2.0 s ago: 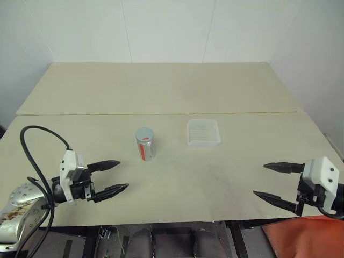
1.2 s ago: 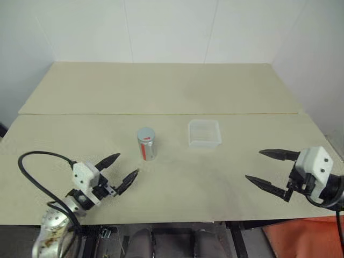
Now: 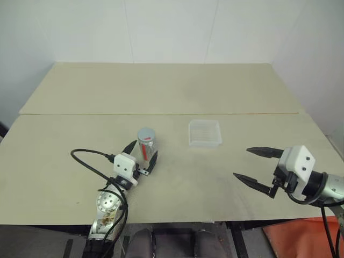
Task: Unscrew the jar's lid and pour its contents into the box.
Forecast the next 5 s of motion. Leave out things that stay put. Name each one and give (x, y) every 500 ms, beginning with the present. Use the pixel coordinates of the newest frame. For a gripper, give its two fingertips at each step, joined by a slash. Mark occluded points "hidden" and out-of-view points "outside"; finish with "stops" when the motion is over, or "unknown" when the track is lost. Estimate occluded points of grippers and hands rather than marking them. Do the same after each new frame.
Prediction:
silver jar with red stripe: (146, 146) (149, 146) (149, 145) (150, 141) (165, 137) (173, 138) (177, 138) (179, 138) (180, 141) (184, 155) (186, 157)
gray lid with red arrow: (146, 134) (148, 135) (149, 134) (150, 130) (164, 125) (173, 126) (177, 126) (179, 126) (180, 129) (184, 142) (187, 145)
left gripper: (137, 140)/(158, 150) (139, 138)/(160, 146) (143, 138)/(160, 142) (143, 136)/(158, 138) (159, 132)/(173, 136) (167, 132)/(180, 139) (170, 133)/(183, 141) (172, 134)/(185, 142) (173, 137)/(186, 145) (180, 148)/(191, 157) (183, 150)/(193, 160)
right gripper: (246, 149)/(233, 173) (248, 149)/(235, 173) (249, 150)/(236, 174) (242, 137)/(226, 161) (203, 118)/(186, 139) (189, 114)/(172, 132) (185, 114)/(168, 132) (181, 116)/(167, 130) (179, 119)/(168, 134) (180, 131)/(175, 150) (181, 132)/(181, 154)

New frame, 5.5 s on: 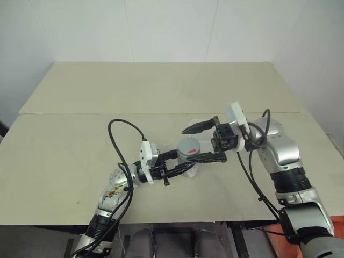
silver jar with red stripe: (189, 160) (186, 146) (185, 139) (185, 142) (185, 145) (189, 149) stops
gray lid with red arrow: (189, 147) (187, 135) (185, 128) (186, 131) (186, 135) (190, 139) stops
left gripper: (185, 152)/(196, 162) (180, 139)/(190, 152) (178, 133)/(189, 146) (179, 136)/(190, 148) (180, 140)/(191, 151) (184, 142)/(196, 153) stops
right gripper: (182, 133)/(186, 159) (191, 124)/(182, 152) (190, 115)/(174, 138) (186, 120)/(173, 141) (185, 124)/(175, 142) (184, 128)/(184, 149) (182, 128)/(186, 151) (184, 123)/(183, 149) (185, 117)/(176, 144) (183, 116)/(171, 142) (190, 120)/(179, 145)

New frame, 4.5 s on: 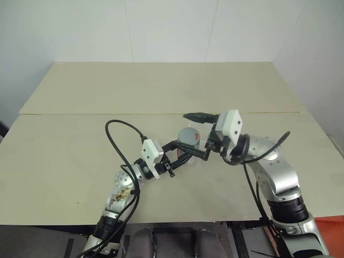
right gripper: (183, 116)/(171, 142) (190, 120)/(179, 145) (200, 124)/(189, 149) (206, 129)/(197, 155) (200, 124)/(190, 150) (194, 119)/(183, 145) (198, 119)/(186, 144) (209, 120)/(196, 145) (200, 123)/(189, 150) (188, 118)/(178, 146) (192, 120)/(182, 146)

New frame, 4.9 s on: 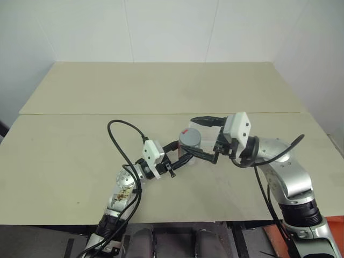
silver jar with red stripe: (189, 148) (189, 147) (189, 147) (189, 148) (190, 148) (191, 150) (191, 151) (192, 153) (190, 154) (192, 163) (191, 165)
gray lid with red arrow: (190, 137) (190, 137) (190, 137) (190, 137) (191, 138) (192, 140) (193, 141) (193, 143) (191, 143) (198, 126) (206, 120)
left gripper: (184, 141)/(195, 153) (183, 141)/(196, 151) (183, 141)/(196, 150) (184, 141)/(196, 152) (184, 141)/(196, 153) (186, 143)/(197, 155) (187, 144)/(198, 156) (187, 146)/(199, 157) (185, 146)/(197, 157) (188, 155)/(199, 168) (187, 157)/(198, 170)
right gripper: (190, 119)/(180, 146) (201, 123)/(190, 149) (203, 127)/(192, 154) (196, 126)/(186, 150) (189, 125)/(181, 146) (188, 127)/(182, 147) (187, 129)/(185, 149) (185, 132)/(188, 152) (181, 133)/(188, 154) (187, 115)/(195, 138) (197, 108)/(202, 130)

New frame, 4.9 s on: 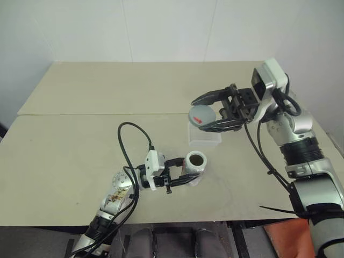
silver jar with red stripe: (193, 169) (182, 152) (170, 134) (171, 130) (172, 124) (182, 116) (196, 110) (200, 109) (187, 98) (165, 108) (149, 125)
gray lid with red arrow: (202, 116) (224, 135) (245, 154) (243, 162) (243, 164) (243, 165) (244, 166) (244, 165) (243, 164) hidden hidden
left gripper: (190, 160)/(200, 174) (178, 144)/(189, 155) (166, 128)/(178, 137) (167, 123)/(177, 133) (170, 117)/(178, 129) (182, 108)/(188, 119) (199, 104)/(203, 111) (204, 106)/(208, 110) (185, 94)/(194, 99) (160, 104)/(172, 108) (142, 123)/(157, 124)
right gripper: (191, 104)/(199, 128) (220, 126)/(216, 140) (249, 147)/(233, 152) (246, 151)/(229, 158) (245, 147)/(227, 159) (237, 150)/(218, 164) (231, 154)/(212, 169) (230, 152)/(210, 168) (227, 149)/(208, 164) (218, 146)/(201, 162) (210, 146)/(195, 162)

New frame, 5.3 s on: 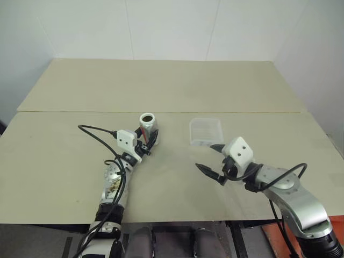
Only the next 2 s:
left gripper: (143, 127)/(158, 129) (132, 140)/(148, 151) (118, 157)/(133, 175) (107, 161)/(118, 184) (104, 157)/(114, 180)
right gripper: (210, 146)/(195, 163) (224, 150)/(211, 171) (241, 154)/(231, 179) (260, 153)/(254, 181) (264, 155)/(258, 182)

